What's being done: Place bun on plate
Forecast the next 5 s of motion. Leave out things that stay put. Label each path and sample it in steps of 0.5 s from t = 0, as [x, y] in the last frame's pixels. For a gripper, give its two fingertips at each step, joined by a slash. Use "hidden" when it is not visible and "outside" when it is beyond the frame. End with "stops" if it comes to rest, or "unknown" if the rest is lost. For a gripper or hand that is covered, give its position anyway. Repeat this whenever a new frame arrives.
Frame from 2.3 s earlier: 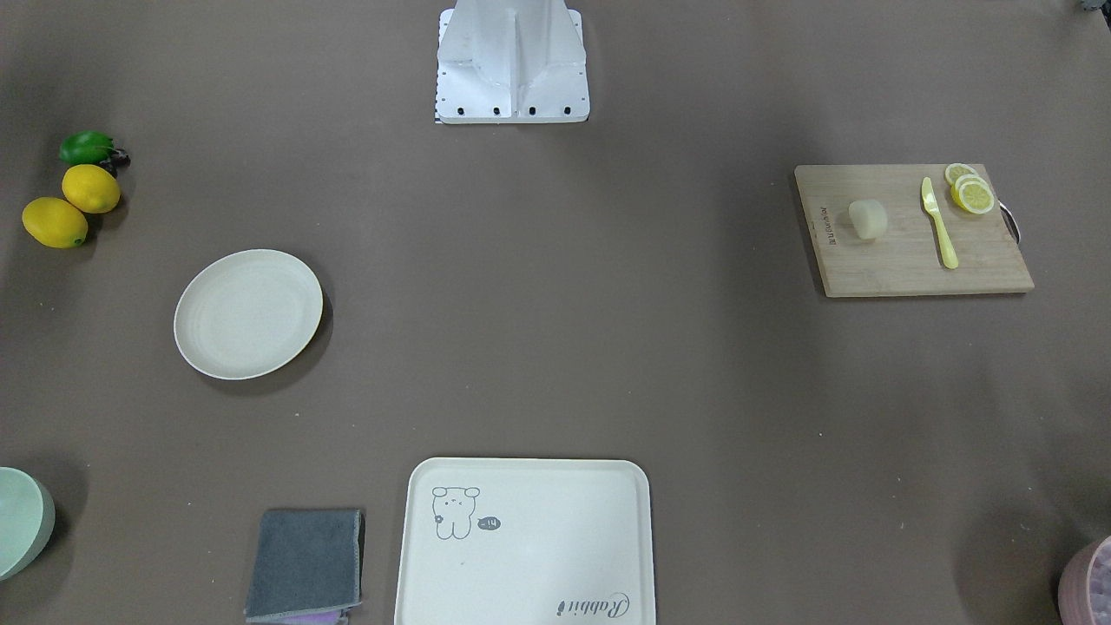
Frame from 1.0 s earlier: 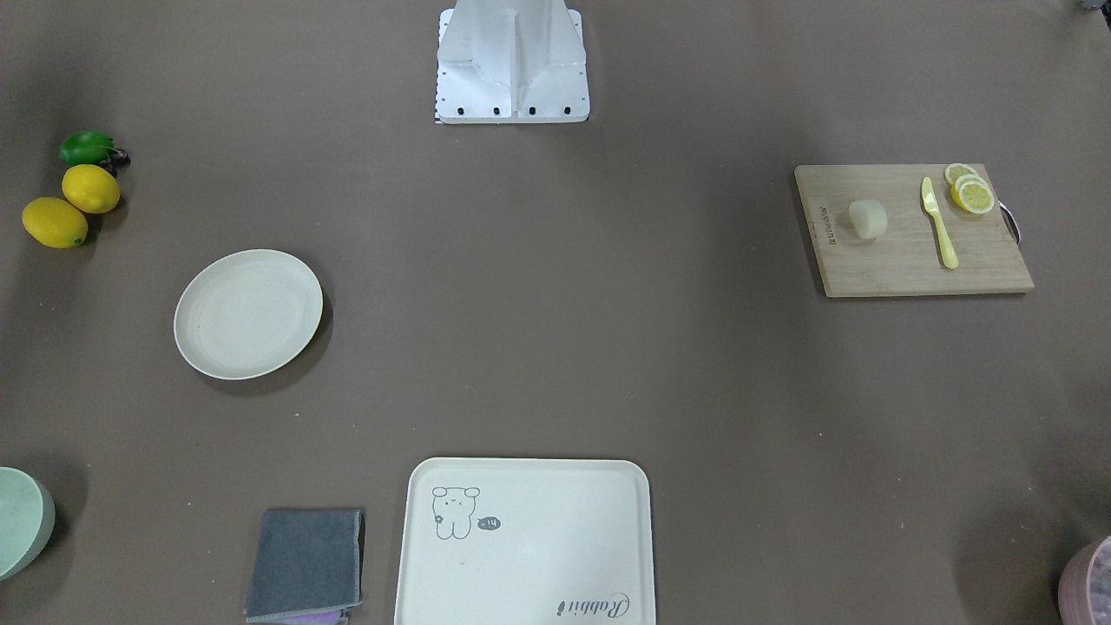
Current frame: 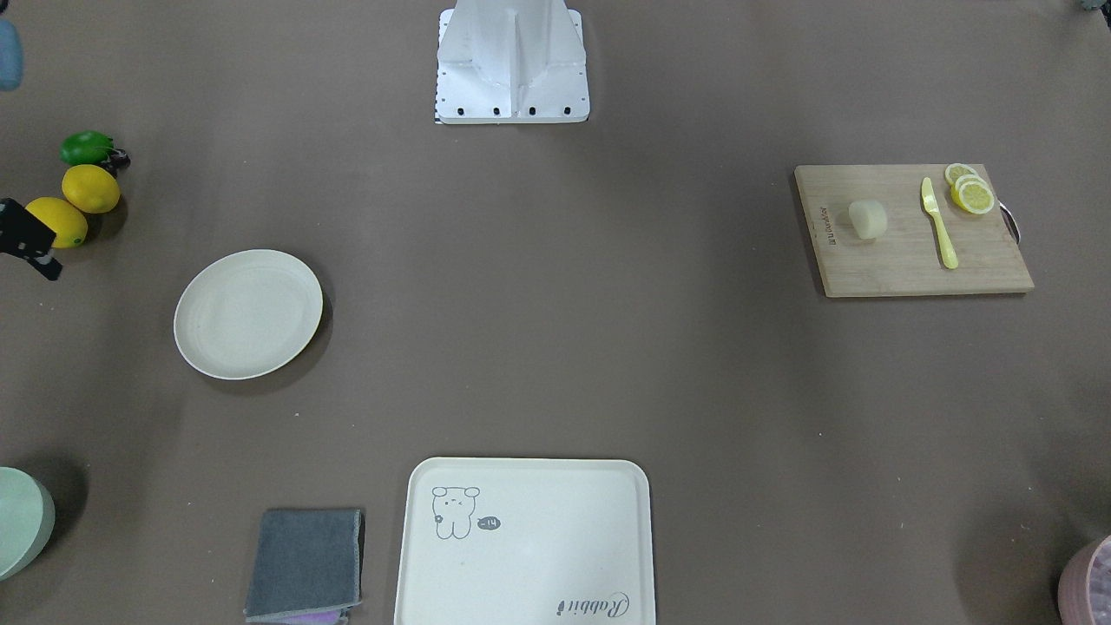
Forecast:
round cream plate: [248, 314] [248, 314] [248, 314] [256, 314] [285, 313] [363, 311] [448, 289] [532, 263] stops
robot's left gripper: outside outside outside outside outside outside outside outside outside [1085, 250]/[1017, 233] [960, 240]/[901, 235]
robot's right gripper: [52, 273]/outside [179, 311]/[120, 316] [211, 312]/[163, 314] [210, 312]/[183, 314] [219, 307]/[217, 307] [295, 300]/[293, 300] [424, 273]/[421, 273] [480, 240]/[476, 239] [477, 253]/[438, 248] [346, 275]/[279, 270] [101, 248]/[22, 253]

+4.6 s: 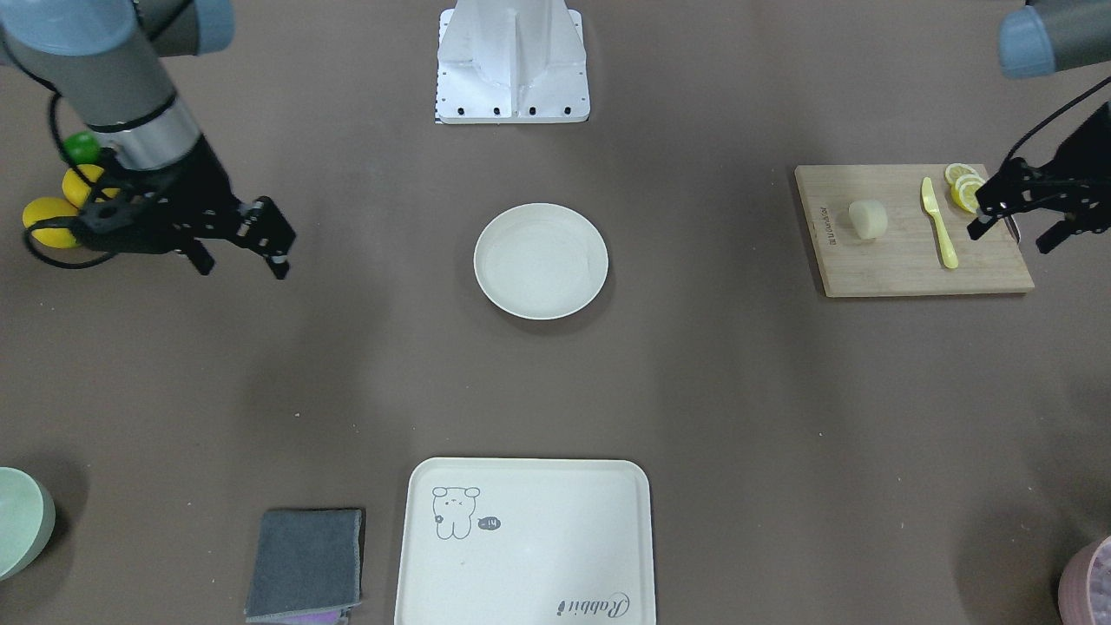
pale bun: [868, 219] [868, 219] [868, 219] [868, 219] [831, 222] [751, 228] [671, 234] [589, 248] [555, 261] [550, 273] [549, 276]
robot's left gripper: [1037, 249]/[972, 236] [944, 232]/[888, 228] [909, 223]/[857, 220] [889, 226]/[851, 223] [872, 225]/[847, 222] [816, 212]/[806, 210] [685, 238]/[675, 234] [570, 258]/[559, 254] [562, 262]/[538, 254] [581, 257]/[530, 241] [713, 255]/[654, 247]
robot's right gripper: [283, 274]/[213, 270] [36, 233]/outside outside outside outside outside outside outside outside outside outside

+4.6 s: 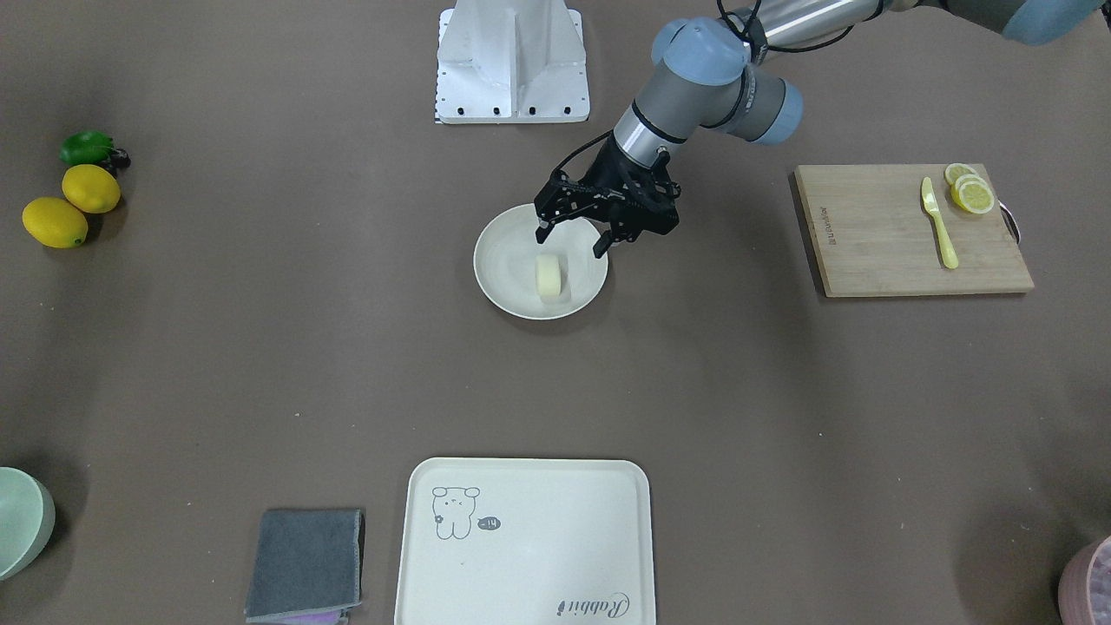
robot's left gripper: [594, 256]/[542, 241] [789, 258]/[727, 250] outside/[1039, 239] outside outside outside outside outside outside outside outside

